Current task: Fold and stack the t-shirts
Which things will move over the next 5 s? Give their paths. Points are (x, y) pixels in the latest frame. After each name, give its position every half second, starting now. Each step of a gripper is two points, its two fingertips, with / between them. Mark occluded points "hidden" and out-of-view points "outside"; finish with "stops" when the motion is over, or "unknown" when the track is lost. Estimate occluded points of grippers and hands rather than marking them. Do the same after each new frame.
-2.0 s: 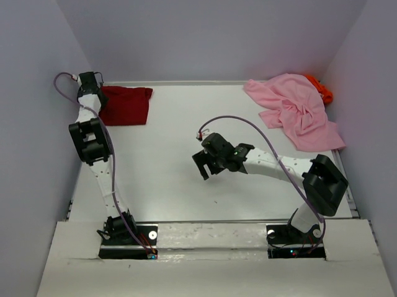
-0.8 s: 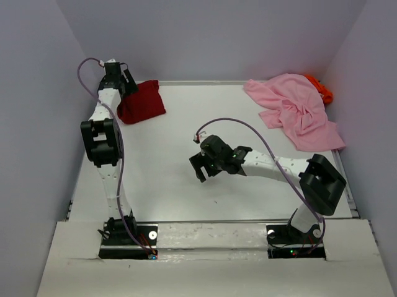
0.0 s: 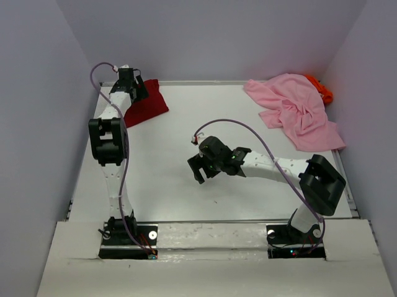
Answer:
folded dark red t-shirt: (140, 103) (139, 103) (127, 103) (117, 103) (123, 102) (127, 101) (123, 101) (120, 101) stops
pink t-shirt: (296, 111) (296, 111) (296, 111) (296, 111) (296, 111) (296, 111) (296, 111) (296, 111) (295, 112) (292, 114) (288, 116)
robot's left gripper: (129, 102)/(144, 96) (133, 108)/(146, 102) (118, 111)/(132, 105) (108, 112)/(121, 105) (119, 107)/(133, 102) (118, 107)/(132, 102) (113, 108)/(127, 102) (109, 108)/(122, 102) (111, 106)/(125, 100) (118, 77)/(137, 71) (146, 107)/(166, 102)

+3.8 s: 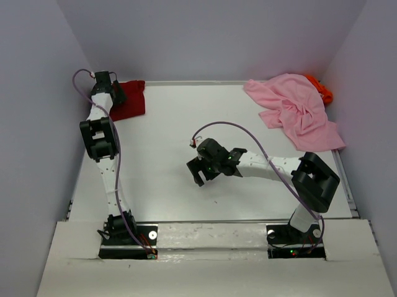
pink t-shirt: (296, 111) (293, 113) (290, 115) (287, 118) (283, 120) (280, 122) (277, 124) (274, 126) (271, 128) (268, 130) (265, 132)
robot's left gripper: (109, 108)/(123, 101) (116, 92)/(131, 86) (133, 86)/(154, 80) (182, 124)/(204, 125) (199, 125)/(224, 119) (201, 124)/(221, 119) (194, 117)/(217, 118) (152, 107)/(175, 105) (143, 114)/(164, 111) (147, 116)/(167, 113) (147, 114)/(168, 111)
robot's right gripper: (196, 181)/(210, 171) (198, 183)/(212, 173) (198, 172)/(215, 162) (193, 151)/(213, 146) (209, 125)/(230, 126) (210, 124)/(232, 123) (219, 123)/(240, 120) (259, 103)/(279, 108) (269, 116)/(287, 121) (276, 118)/(293, 124) (277, 124)/(277, 124)

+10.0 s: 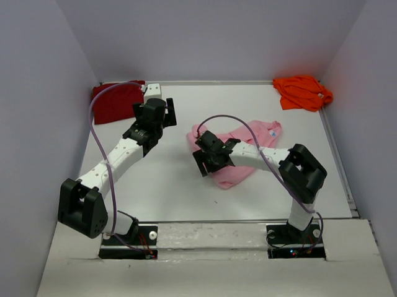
robot's right gripper: (203, 173)/(216, 167) (203, 170)/(214, 164) (208, 168)/(211, 167) (205, 168)/(214, 163) (207, 164)/(209, 162) (209, 161)/(209, 161) (209, 159)/(212, 157) (206, 163)/(213, 159) (203, 166)/(211, 163) (206, 166)/(209, 164) (209, 168)/(209, 168)

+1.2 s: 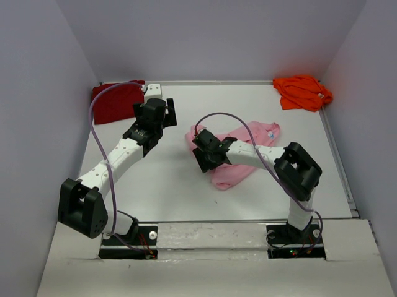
robot's right gripper: (204, 168)/(215, 163) (204, 166)/(213, 161) (208, 163)/(208, 163) (209, 157)/(210, 157) (208, 161)/(212, 159) (204, 164)/(212, 160) (205, 166)/(209, 164) (206, 168)/(211, 166) (207, 169)/(211, 167) (205, 167)/(211, 164) (205, 163)/(207, 162)

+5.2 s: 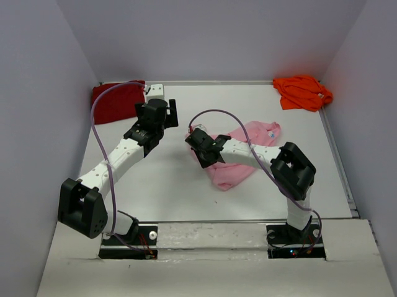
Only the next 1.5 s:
pink t-shirt: (233, 153) (233, 153) (233, 151) (234, 138)
robot's left gripper: (150, 117)/(171, 115) (150, 117)/(171, 115) (153, 117)/(174, 116) (164, 121)/(185, 122)
robot's right gripper: (206, 162)/(206, 162) (217, 152)/(217, 152) (234, 128)/(234, 128) (257, 83)/(257, 83)

